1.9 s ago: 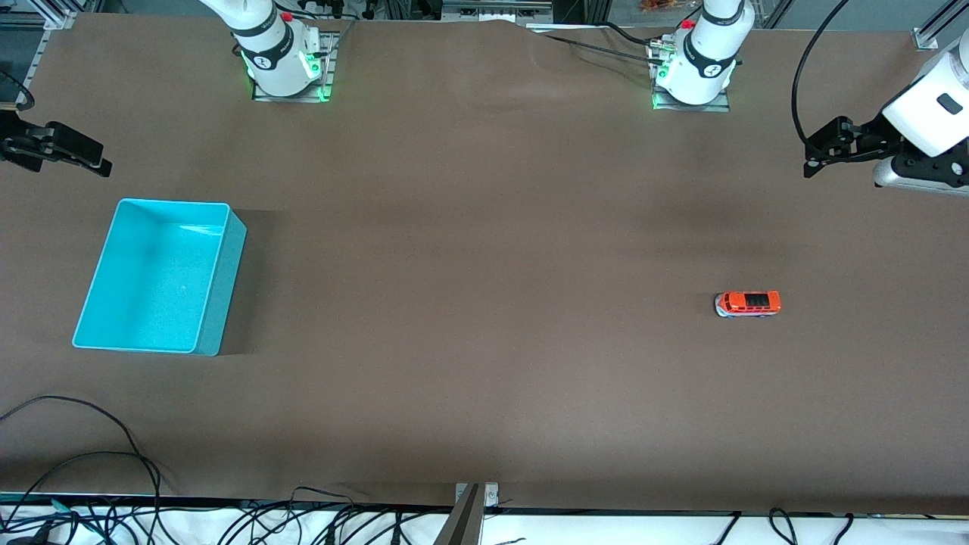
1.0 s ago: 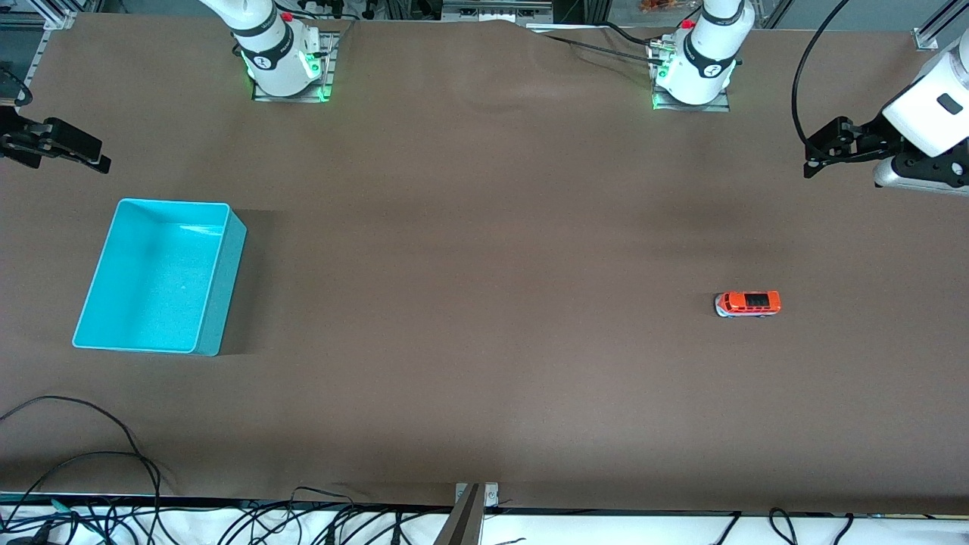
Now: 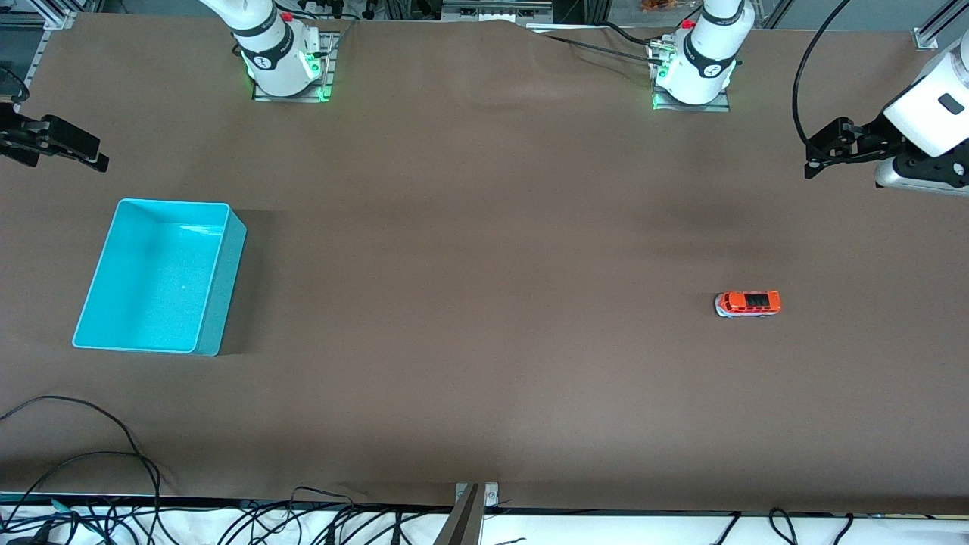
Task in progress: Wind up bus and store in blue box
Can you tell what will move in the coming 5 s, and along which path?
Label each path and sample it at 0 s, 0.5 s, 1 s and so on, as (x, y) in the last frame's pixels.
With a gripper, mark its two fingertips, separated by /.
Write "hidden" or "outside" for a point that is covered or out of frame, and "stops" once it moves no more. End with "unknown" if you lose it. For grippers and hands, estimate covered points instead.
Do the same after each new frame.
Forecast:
robot's left gripper: (809, 172)/(874, 181) (810, 172)/(874, 181) (810, 172)/(874, 181) (810, 172)/(875, 181) (807, 174)/(871, 183) (781, 186)/(843, 197) (776, 188)/(835, 209) (804, 230)/(843, 273) (790, 271)/(809, 316) (767, 274)/(782, 315) (753, 280)/(762, 320)

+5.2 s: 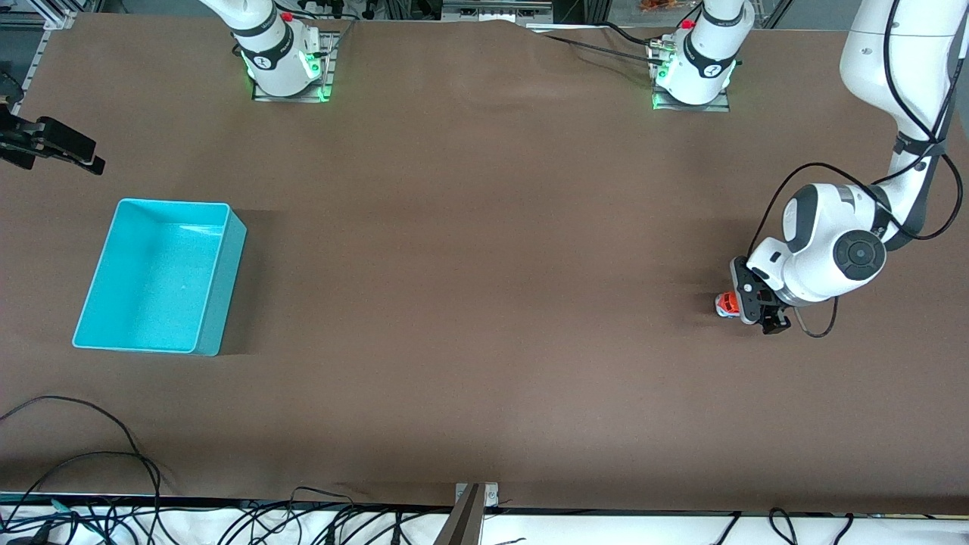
orange toy bus: (748, 304) (746, 304) (745, 303) (713, 300) (721, 298) (754, 298) (777, 296) (801, 294) (798, 293) (779, 291) (694, 286)
robot's left gripper: (748, 282)/(756, 321) (741, 284)/(746, 315) (739, 291)/(742, 312) (708, 287)/(709, 308) (715, 286)/(717, 307) (750, 286)/(752, 307) (785, 284)/(789, 305) (806, 283)/(808, 304) (806, 277)/(809, 305) (825, 267)/(829, 310) (817, 259)/(831, 305)

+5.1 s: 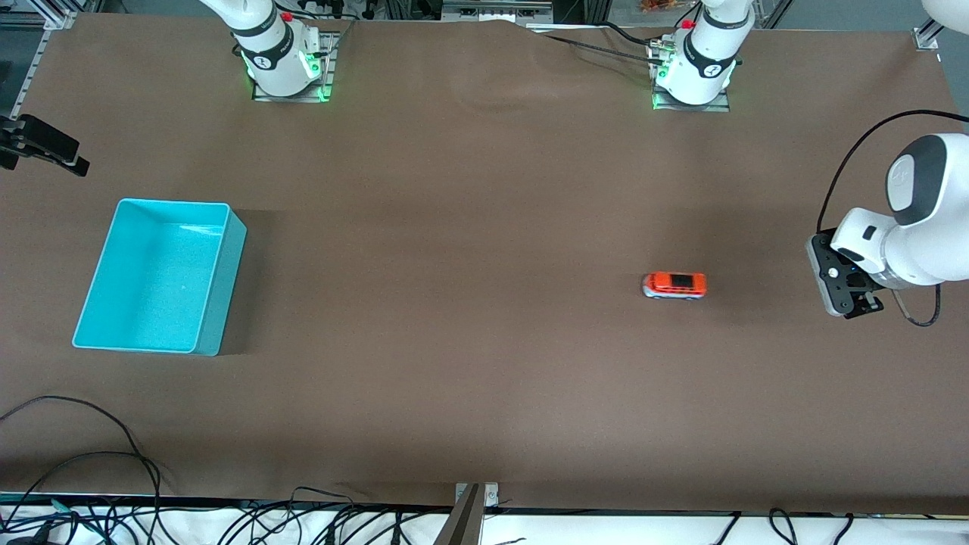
orange toy bus: (674, 285) (505, 277) (337, 269) (292, 268) (278, 268) (266, 268) stops
robot's left gripper: (815, 255)/(830, 301) (809, 234)/(836, 282) (794, 220)/(826, 267) (800, 210)/(846, 251) (775, 198)/(833, 224) (780, 193)/(838, 215) (782, 182)/(840, 202) (795, 177)/(856, 195) (818, 182)/(880, 198) (822, 194)/(886, 209) (828, 187)/(892, 203)
robot's right gripper: (18, 164)/(83, 169) (19, 164)/(84, 170) (22, 166)/(86, 171) (25, 168)/(89, 173) (28, 169)/(91, 173) (22, 169)/(86, 174) (50, 185)/(110, 190) (68, 183)/(124, 189) (116, 192)/(165, 196) (168, 210)/(213, 211) (207, 233)/(250, 235)

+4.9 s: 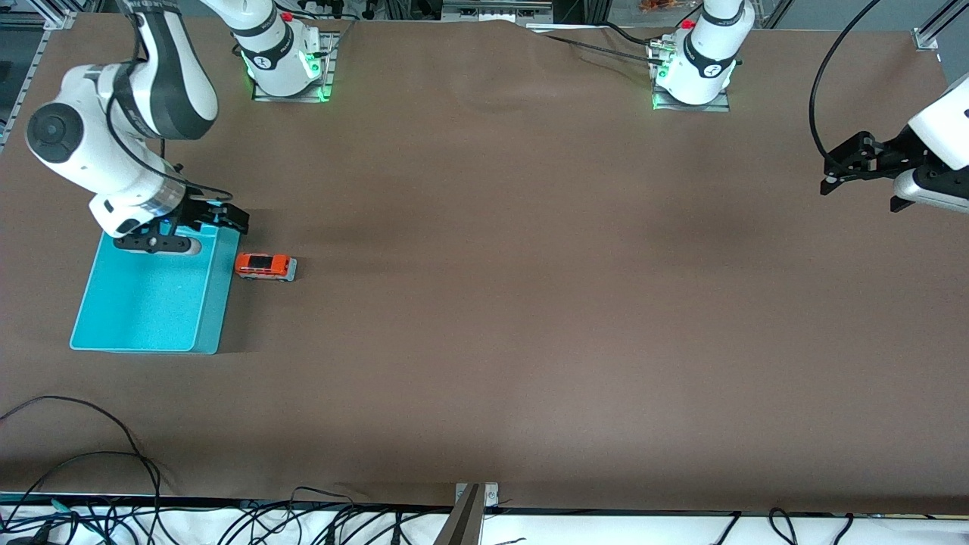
orange toy bus: (266, 268) (266, 268) (266, 268) (266, 268) (266, 268) (266, 268) (265, 266) (255, 256) (246, 246) (212, 235) (161, 224)
robot's left gripper: (825, 189)/(889, 204) (827, 185)/(893, 202) (824, 171)/(888, 188) (843, 157)/(911, 174) (836, 188)/(900, 203) (834, 196)/(898, 212) (832, 198)/(896, 213) (825, 215)/(887, 230) (829, 214)/(892, 229) (820, 217)/(882, 232) (815, 213)/(879, 231)
robot's right gripper: (200, 228)/(243, 230) (219, 245)/(260, 252) (238, 246)/(272, 265) (249, 248)/(273, 275) (251, 240)/(266, 274) (251, 246)/(264, 279) (254, 250)/(266, 283) (262, 261)/(269, 281) (247, 252)/(256, 272) (191, 219)/(207, 235) (125, 208)/(146, 217)

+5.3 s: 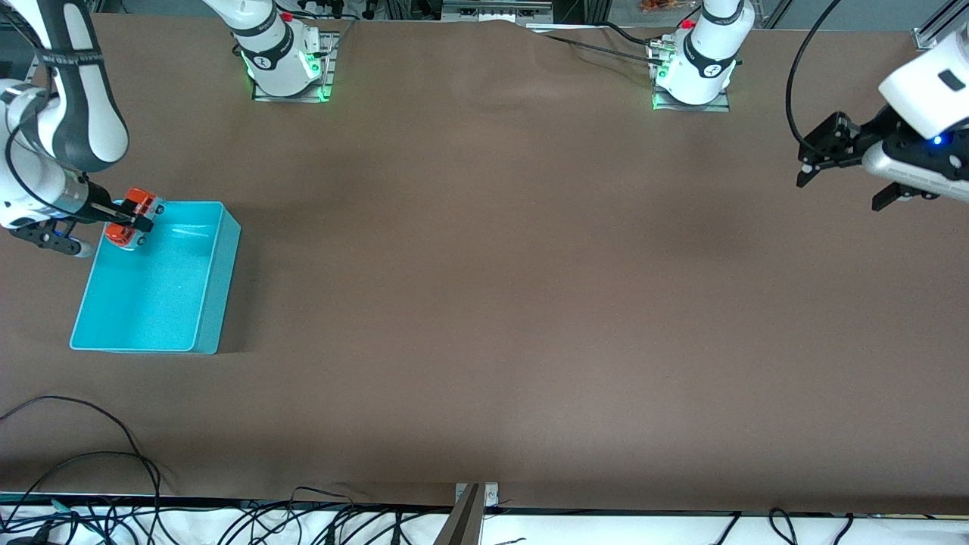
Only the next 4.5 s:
orange toy bus: (133, 218) (143, 237) (151, 248) stops
robot's left gripper: (802, 181)/(871, 203) (790, 183)/(851, 201) (803, 175)/(864, 192) stops
robot's right gripper: (126, 220)/(149, 228) (131, 246)/(154, 252) (144, 249)/(167, 255) (138, 249)/(173, 257) (117, 221)/(158, 230) (89, 183)/(138, 190) (63, 146)/(115, 156) (138, 183)/(190, 193) (111, 189)/(163, 198) (112, 188)/(166, 189)

